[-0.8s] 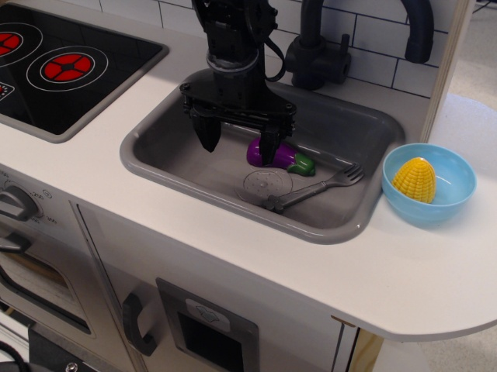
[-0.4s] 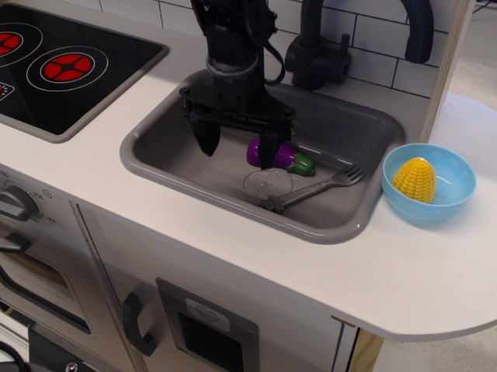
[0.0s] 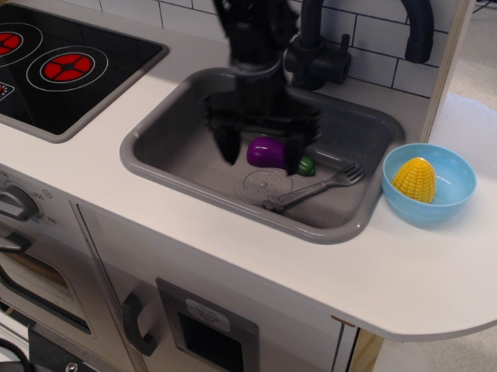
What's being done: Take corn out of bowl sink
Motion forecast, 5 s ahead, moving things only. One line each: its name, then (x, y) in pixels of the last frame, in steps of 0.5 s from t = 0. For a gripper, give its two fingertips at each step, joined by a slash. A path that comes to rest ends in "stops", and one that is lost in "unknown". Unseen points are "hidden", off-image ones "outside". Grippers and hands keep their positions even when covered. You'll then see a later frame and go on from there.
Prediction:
yellow toy corn: (415, 181) (415, 181) (415, 181) (415, 181) (415, 181) (426, 183) (431, 185) (423, 185) (422, 162) (385, 136) (326, 131)
black robot gripper: (231, 164)/(291, 175) (296, 156)/(366, 165) (345, 154)/(420, 163) (370, 162)/(444, 170) (395, 170)/(467, 177) (405, 183)/(474, 190) (405, 192)/(465, 196) (398, 193)/(450, 196) (396, 170)/(449, 171) (358, 145)/(411, 143) (301, 139)/(351, 139)

